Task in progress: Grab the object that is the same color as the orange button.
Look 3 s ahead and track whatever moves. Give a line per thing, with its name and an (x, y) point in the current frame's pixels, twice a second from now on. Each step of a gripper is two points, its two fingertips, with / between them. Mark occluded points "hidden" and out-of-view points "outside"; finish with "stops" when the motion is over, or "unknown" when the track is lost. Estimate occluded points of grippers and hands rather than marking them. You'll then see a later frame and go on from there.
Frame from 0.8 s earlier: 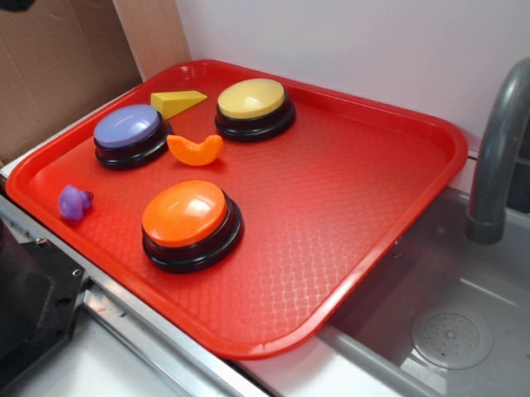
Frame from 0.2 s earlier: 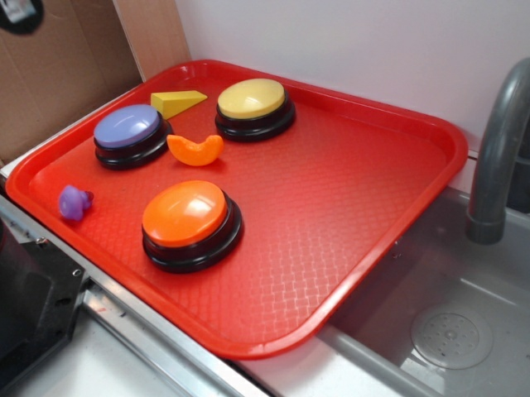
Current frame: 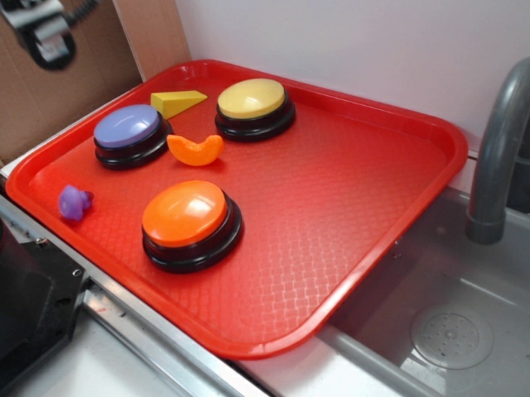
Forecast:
robot's right gripper: (39, 27)/(67, 54) (125, 71)/(128, 105) (170, 107)/(158, 138) (194, 129)/(176, 159) (194, 136)/(177, 167) (194, 146)/(183, 165) (184, 151)/(178, 163)

